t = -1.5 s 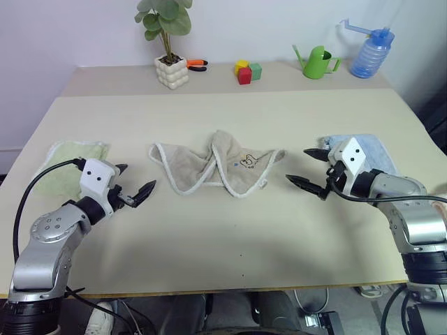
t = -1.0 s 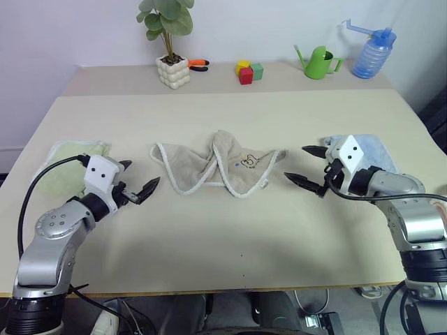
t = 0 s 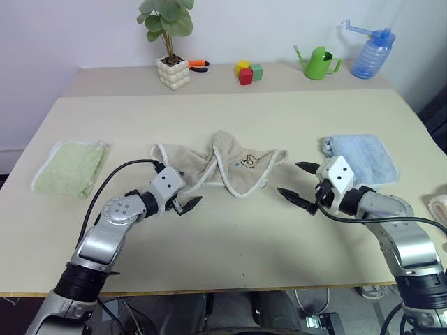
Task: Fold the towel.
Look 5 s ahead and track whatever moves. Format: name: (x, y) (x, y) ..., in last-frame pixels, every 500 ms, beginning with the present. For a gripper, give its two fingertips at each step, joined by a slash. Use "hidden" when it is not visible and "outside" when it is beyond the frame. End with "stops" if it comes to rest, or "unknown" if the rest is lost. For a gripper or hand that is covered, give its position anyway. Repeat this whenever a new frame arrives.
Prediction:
beige towel with white trim: (217, 165) (216, 165) (215, 165) (214, 163) (213, 159) (207, 80) (208, 154) (208, 164) stops
left gripper: (185, 173)/(203, 197) (179, 176)/(192, 191) (173, 178)/(181, 186) (166, 176)/(170, 178) (149, 150)/(152, 152) (92, 52)/(96, 55) (110, 165)/(115, 168) (107, 173)/(112, 176) (126, 155)/(129, 157) (122, 152)/(133, 156) (138, 152)/(157, 162)
right gripper: (295, 163)/(277, 188) (276, 174)/(259, 193) (257, 184)/(241, 199) (248, 186)/(241, 189) (277, 150)/(274, 153) (324, 46)/(321, 50) (309, 153)/(306, 158) (312, 158)/(309, 163) (295, 144)/(292, 148) (298, 143)/(291, 151) (303, 149)/(288, 160)

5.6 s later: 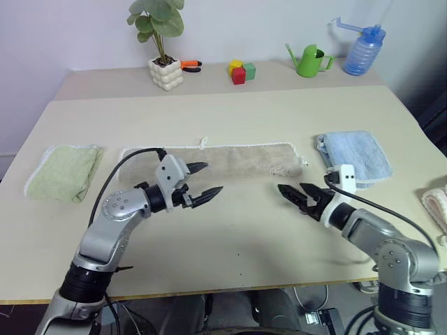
beige towel with white trim: (210, 163) (210, 163) (221, 162) (228, 163) (211, 165) (209, 165) (209, 165) (210, 165) (212, 164) (211, 162) (211, 160)
left gripper: (208, 165)/(223, 187) (210, 166)/(226, 188) (207, 165)/(223, 186) (205, 165)/(221, 186) (196, 160)/(214, 179) (174, 162)/(194, 176) (159, 178)/(180, 182) (154, 188)/(173, 177) (158, 172)/(167, 164) (180, 167)/(184, 166) (207, 162)/(211, 163)
right gripper: (300, 184)/(278, 185) (292, 172)/(283, 166) (304, 154)/(300, 151) (286, 150)/(282, 150) (242, 160)/(235, 166) (248, 155)/(241, 163) (245, 154)/(239, 163) (244, 138)/(229, 165) (242, 141)/(226, 168) (245, 145)/(229, 171) (248, 146)/(231, 172)

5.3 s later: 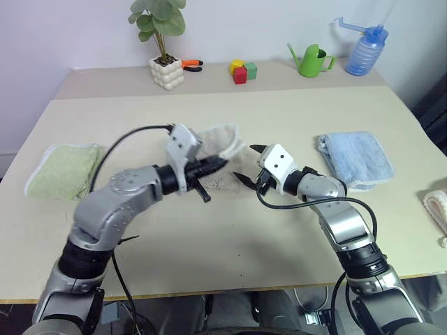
beige towel with white trim: (211, 159) (209, 165) (209, 165) (209, 167) (209, 167) (209, 167) (209, 167) (209, 167) (212, 163) (365, 123) (367, 151)
left gripper: (223, 158)/(228, 161) (210, 154)/(219, 162) (186, 141)/(193, 145) (194, 155)/(197, 157) (184, 149)/(188, 150) (167, 150)/(181, 151) (152, 150)/(177, 155) (155, 144)/(182, 156) (161, 149)/(187, 163) (187, 144)/(210, 158) (197, 148)/(218, 164)
right gripper: (249, 146)/(233, 172) (260, 149)/(249, 166) (265, 143)/(261, 148) (236, 158)/(233, 161) (239, 155)/(233, 164) (244, 154)/(231, 168) (248, 156)/(227, 167) (244, 168)/(223, 171) (233, 167)/(229, 165) (376, 127)/(373, 124) (396, 154)/(394, 147)

